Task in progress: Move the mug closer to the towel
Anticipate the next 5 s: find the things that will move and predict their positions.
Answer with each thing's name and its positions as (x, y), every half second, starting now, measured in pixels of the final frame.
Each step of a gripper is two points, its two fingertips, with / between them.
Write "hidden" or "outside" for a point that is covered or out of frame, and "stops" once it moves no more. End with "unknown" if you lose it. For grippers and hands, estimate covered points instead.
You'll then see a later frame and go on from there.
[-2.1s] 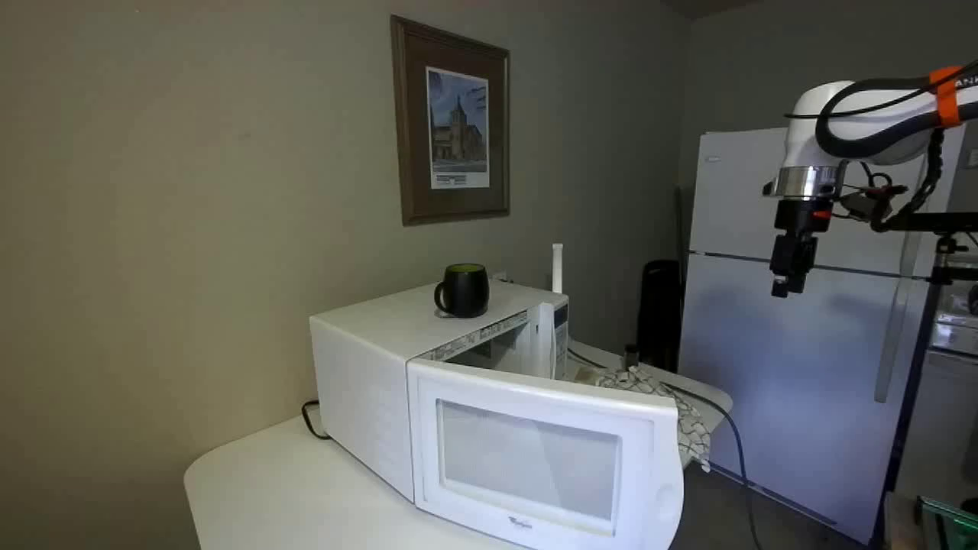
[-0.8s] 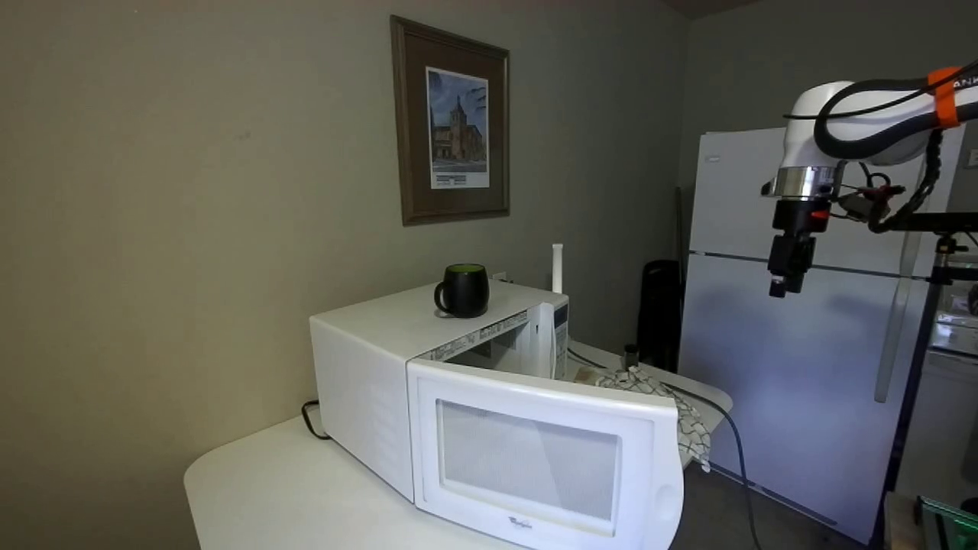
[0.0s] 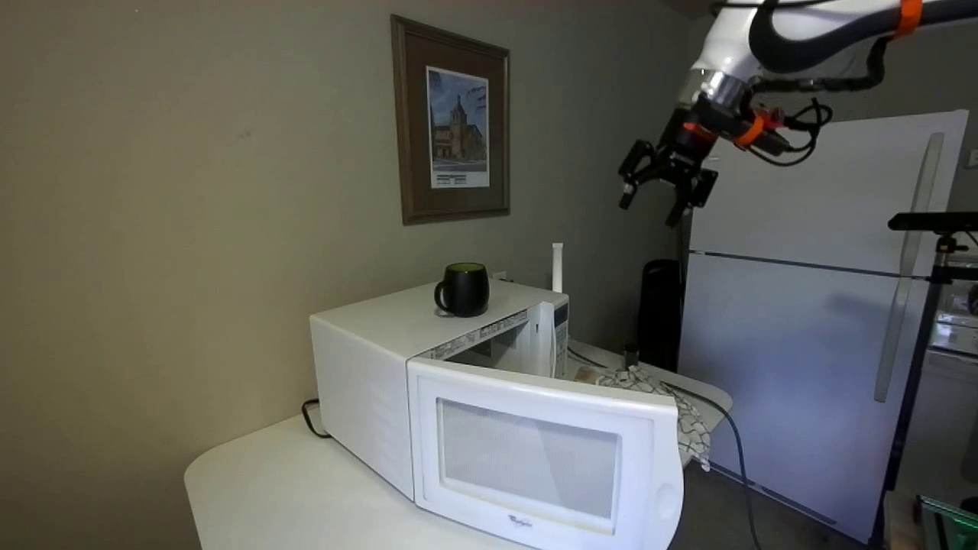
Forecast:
gripper: (668, 227)/(625, 211) (644, 193)/(600, 172) (588, 188)/(544, 160) (539, 193)/(501, 160) (520, 219)/(487, 185) (487, 255)/(462, 223) (464, 254)/(438, 223) (471, 270)/(447, 241) (476, 276)/(450, 249) (473, 290)/(445, 266) (463, 293)/(432, 271)

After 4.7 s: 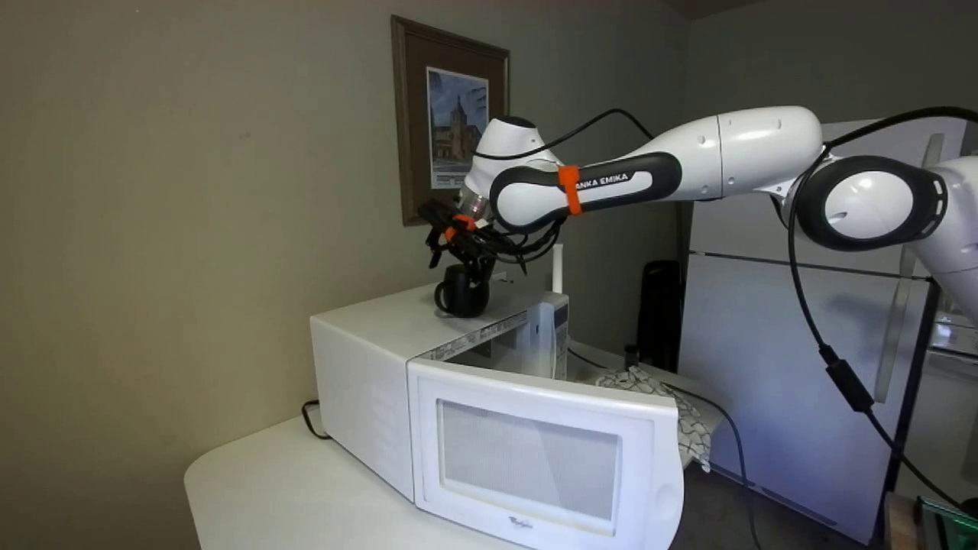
gripper: (466, 290)/(436, 267) (461, 298)/(429, 275) (463, 300)/(431, 279) (473, 300)/(442, 280) (483, 303)/(452, 287) (486, 301)/(453, 286) (489, 298)/(456, 283) (490, 297)/(456, 283) (485, 296)/(449, 281) (485, 296)/(449, 282) (488, 302)/(453, 289)

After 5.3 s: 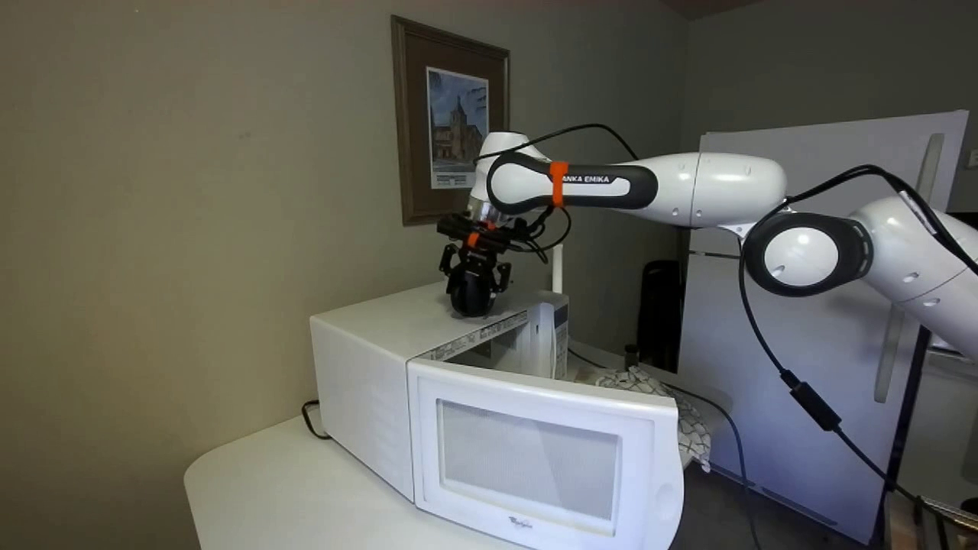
black mug with green interior: (472, 290) (472, 290) (472, 290) (473, 290) (473, 288) (480, 279) (489, 269) (504, 260) (520, 251) (512, 251) (500, 251)
gripper: (487, 305)/(453, 292) (482, 307)/(453, 297) (480, 306)/(456, 296) (475, 307)/(457, 300) (467, 305)/(465, 304) (472, 303)/(469, 302) (484, 286)/(481, 285) (497, 274)/(494, 273) (507, 261)/(505, 259) (497, 258)/(496, 257) (481, 258)/(480, 257)

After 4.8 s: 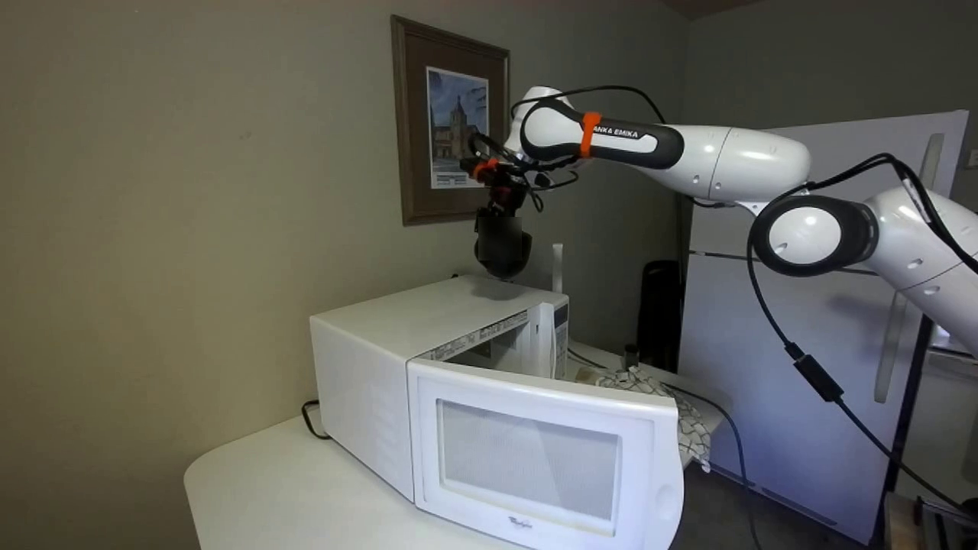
black mug with green interior: (503, 251) (497, 251) (503, 257) (536, 241) (576, 240) (605, 251) (617, 256) (626, 288) (634, 338) (639, 386) (628, 399)
gripper: (486, 256)/(484, 255) (480, 257)/(478, 256) (486, 264)/(485, 263) (522, 251)/(520, 250) (564, 253)/(563, 252) (594, 265)/(592, 264) (612, 273)/(609, 272) (616, 288)/(614, 288) (633, 338)/(630, 337) (637, 388)/(634, 388) (621, 401)/(619, 400)

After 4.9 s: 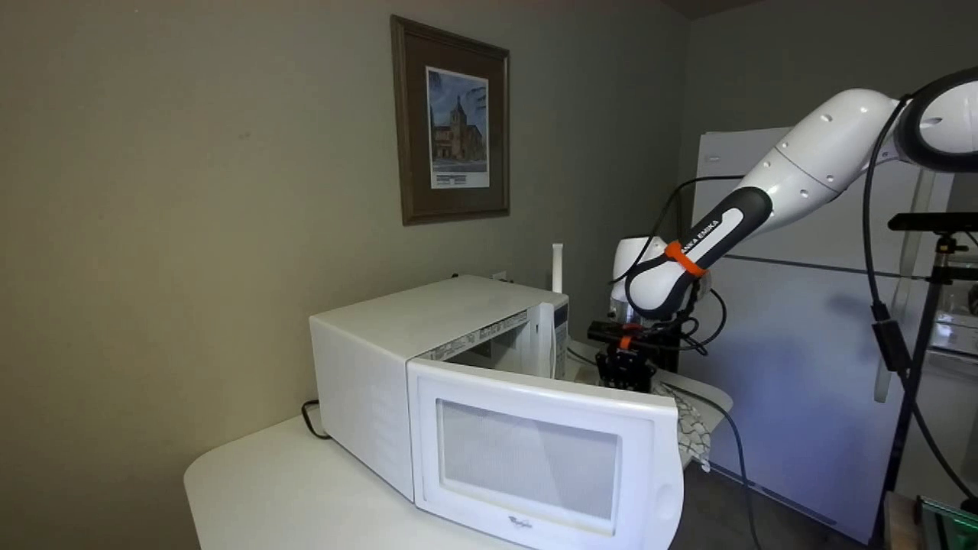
gripper: (625, 398)/(622, 397) (613, 417)/(610, 416) (604, 416)/(601, 415) (611, 414)/(608, 413) (621, 406)/(619, 405) (625, 399)/(623, 397) (636, 401)/(633, 400) (630, 404)/(628, 403) (629, 410)/(625, 408) (641, 405)/(618, 395) (646, 388)/(614, 374)

